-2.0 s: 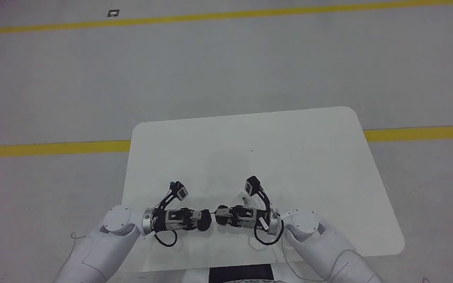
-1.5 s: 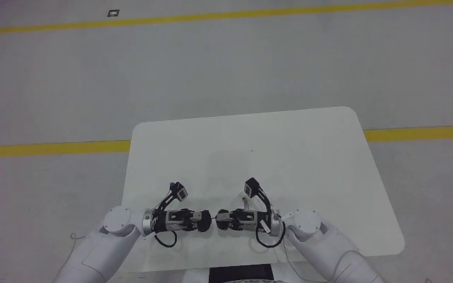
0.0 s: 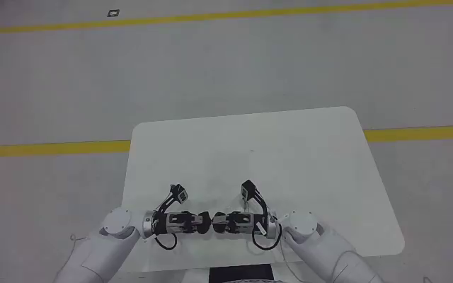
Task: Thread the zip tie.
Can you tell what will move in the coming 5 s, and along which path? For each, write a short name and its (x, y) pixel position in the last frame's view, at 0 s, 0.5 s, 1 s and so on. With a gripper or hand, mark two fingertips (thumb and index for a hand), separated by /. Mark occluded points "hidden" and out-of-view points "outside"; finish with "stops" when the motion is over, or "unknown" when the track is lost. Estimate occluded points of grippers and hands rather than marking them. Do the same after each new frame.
black zip tie: (200, 221) (199, 219) (197, 215) (198, 213) (193, 207) (188, 201) (184, 197) (184, 197) (184, 197) (173, 184) (173, 184)
robot's left gripper: (211, 221)/(210, 221) (209, 219)/(209, 219) (209, 216)/(209, 216) (209, 218)/(209, 217) (208, 220)/(208, 220) (201, 201)/(201, 201) (195, 196)/(195, 196) (195, 196)/(195, 196) (195, 196)/(195, 196) (185, 182)/(184, 182) (185, 182)/(184, 182)
robot's right gripper: (211, 221)/(211, 221) (214, 215)/(215, 217) (228, 197)/(227, 213) (228, 197)/(228, 214) (228, 197)/(228, 214) (228, 197)/(228, 214) (220, 197)/(229, 208) (214, 203)/(242, 204) (213, 204)/(240, 206) (213, 204)/(240, 206) (221, 214)/(252, 206)

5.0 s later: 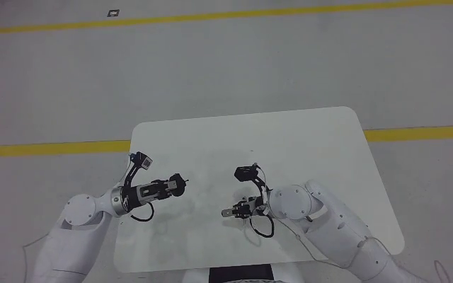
robot's right gripper: (221, 214)/(252, 206) (219, 218)/(251, 210) (215, 218)/(248, 206) (212, 220)/(245, 208) (214, 222)/(245, 210) (226, 217)/(240, 212) (229, 217)/(245, 210) (230, 216)/(244, 210) (231, 215)/(243, 210) stops

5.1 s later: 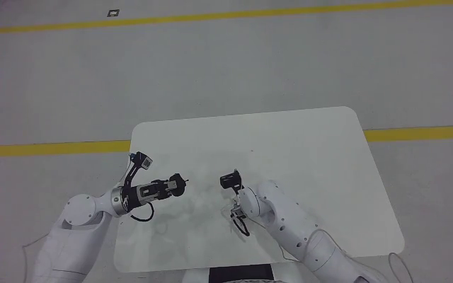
black zip tie: (173, 184) (173, 184) (173, 184) (173, 184) (173, 184) (173, 184) (186, 192) (193, 196) stops
black zip tie: (237, 210) (235, 208) (234, 203) (232, 197) (229, 190) (225, 183) (223, 177) (224, 169) (223, 173) (220, 175) (218, 176)
robot's left gripper: (185, 182)/(184, 182) (185, 182)/(184, 182) (185, 182)/(184, 182) (185, 182)/(184, 182) (185, 182)/(184, 182) (185, 182)/(184, 182) (199, 191)/(199, 190) (203, 194)/(202, 194) stops
robot's right gripper: (237, 212)/(239, 211) (235, 209)/(236, 209) (234, 202)/(234, 201) (233, 197)/(233, 197) (228, 192)/(229, 192) (224, 181)/(225, 181) (223, 175)/(224, 175) (224, 168)/(224, 168) (223, 172)/(224, 172) (220, 174)/(221, 174) (218, 174)/(219, 174)

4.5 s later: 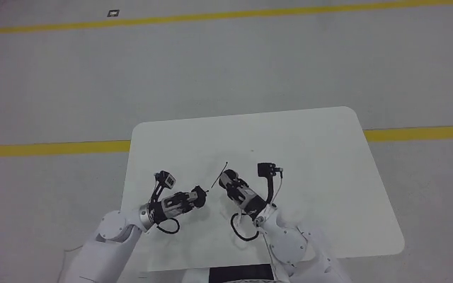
black zip tie: (220, 175) (218, 176) (216, 178) (215, 179) (215, 180) (214, 180) (211, 183) (208, 187) (210, 187) (208, 187) (206, 186)
robot's left gripper: (205, 193)/(205, 193) (205, 193)/(205, 193) (205, 193)/(205, 193) (205, 193)/(205, 193) (205, 193)/(205, 193) (205, 193)/(205, 193) (205, 193)/(205, 193) (205, 193)/(205, 193) (205, 193)/(205, 193) (205, 193)/(205, 193) (196, 185)/(196, 185)
robot's right gripper: (220, 174)/(221, 174) (218, 174)/(219, 174) (216, 176)/(216, 176) (216, 178)/(216, 178) (215, 179)/(216, 179) (215, 179)/(216, 179) (212, 182)/(213, 182) (208, 184)/(209, 184) (210, 181)/(214, 180) (209, 186)/(234, 182) (207, 199)/(239, 175)

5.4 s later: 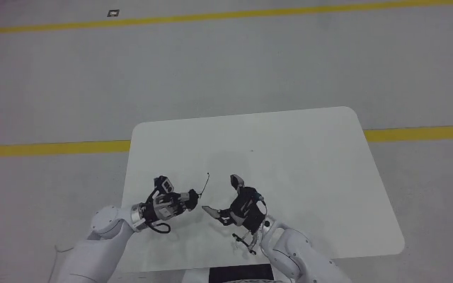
black zip tie: (188, 197) (189, 192) (193, 188) (196, 186) stops
black zip tie: (205, 186) (205, 179) (207, 174) (210, 172) (210, 173) (210, 173) (208, 174) (207, 179) (211, 182) (215, 183) (210, 192)
robot's left gripper: (198, 196)/(198, 195) (198, 189)/(197, 188) (203, 185)/(203, 184) stops
robot's right gripper: (201, 210)/(233, 175) (199, 209)/(231, 172) (199, 206)/(231, 169) (202, 200)/(223, 176) (203, 196)/(216, 182) (204, 191)/(213, 182) (208, 186)/(209, 186) (212, 185)/(213, 184) (221, 182)/(221, 182) (228, 180)/(229, 179) (231, 179)/(232, 179)

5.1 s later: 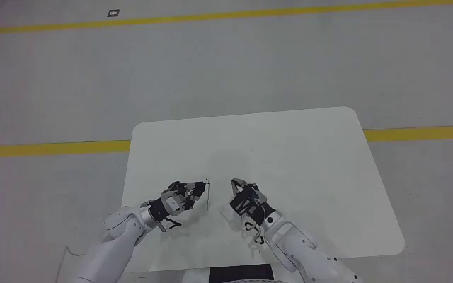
hand on the left: outside outside outside outside outside outside outside outside outside (143, 71)/(139, 85) (188, 74)/(184, 85)
hand on the right: outside outside outside outside outside outside outside (73, 25)/(78, 24) (134, 20)/(140, 19) (171, 17)/(177, 16) outside
robot's right gripper: (231, 180)/(232, 179) (213, 209)/(234, 182) (202, 219)/(226, 186) (204, 200)/(210, 192) (211, 194)/(211, 194) (214, 197)/(214, 196) (213, 199)/(213, 199) (216, 201)/(216, 200) (226, 194)/(226, 194) (241, 188)/(241, 188) (236, 192)/(257, 173)

